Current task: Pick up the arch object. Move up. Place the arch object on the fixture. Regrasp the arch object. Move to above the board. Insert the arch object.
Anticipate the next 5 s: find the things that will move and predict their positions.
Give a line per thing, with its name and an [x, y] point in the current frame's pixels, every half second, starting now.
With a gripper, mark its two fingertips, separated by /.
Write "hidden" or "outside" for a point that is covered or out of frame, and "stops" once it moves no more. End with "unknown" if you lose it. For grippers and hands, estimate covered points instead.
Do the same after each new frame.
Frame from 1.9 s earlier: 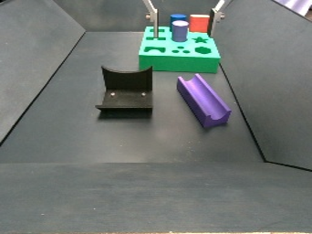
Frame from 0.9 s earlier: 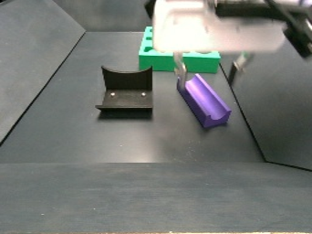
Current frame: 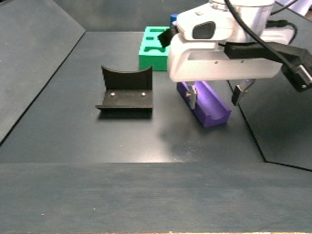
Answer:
purple arch block: [203, 101] [203, 101] [203, 101] [202, 101] [200, 100] [200, 88] [202, 74] [207, 53] [210, 31] [199, 14] [181, 13]
gripper: [194, 106]/[231, 104] [192, 112]/[227, 109] [200, 117]/[216, 115] [198, 117]/[213, 115] [196, 116]/[211, 115] [197, 106]/[213, 104] [199, 94]/[216, 92] [203, 73]/[221, 72] [209, 47]/[229, 46] [189, 33]/[209, 35] [166, 30]/[185, 32]

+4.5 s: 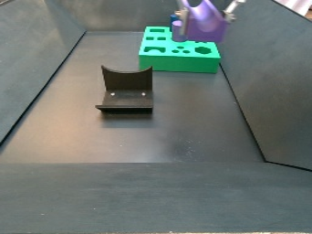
purple arch block: [199, 14] [181, 13] [163, 11] [146, 12] [132, 13] [124, 20] [125, 45] [126, 67] [126, 72] stops
gripper: [189, 33]/[209, 35] [166, 30]/[185, 32] [149, 29]/[167, 31] [134, 31]/[154, 33] [121, 31]/[141, 31] [115, 36]/[135, 35] [119, 68]/[136, 67] [119, 92]/[135, 92] [111, 94]/[140, 94] [104, 78]/[141, 78] [100, 53]/[140, 52]

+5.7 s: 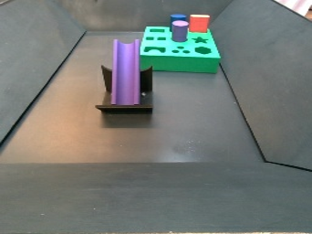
purple arch block: [126, 73] [126, 73] [126, 73] [126, 73] [126, 73] [126, 73] [126, 73] [126, 73] [126, 72] [122, 58] [116, 34]
gripper: outside outside outside outside outside outside [103, 3]/[144, 0] [107, 36]/[144, 34] [110, 58]/[144, 56] [116, 48]/[132, 47] [108, 19]/[126, 19]

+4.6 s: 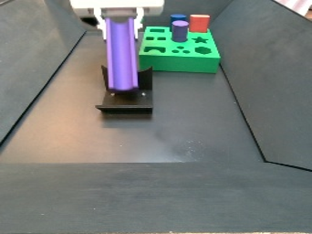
purple arch block: [121, 55] [114, 29] [113, 8] [134, 3] hidden hidden hidden hidden [159, 9] [159, 21] [157, 24]
gripper: [114, 42]/[130, 41] [107, 14]/[125, 14] outside outside outside outside outside outside outside [151, 5]/[164, 5] [149, 6]/[163, 7]

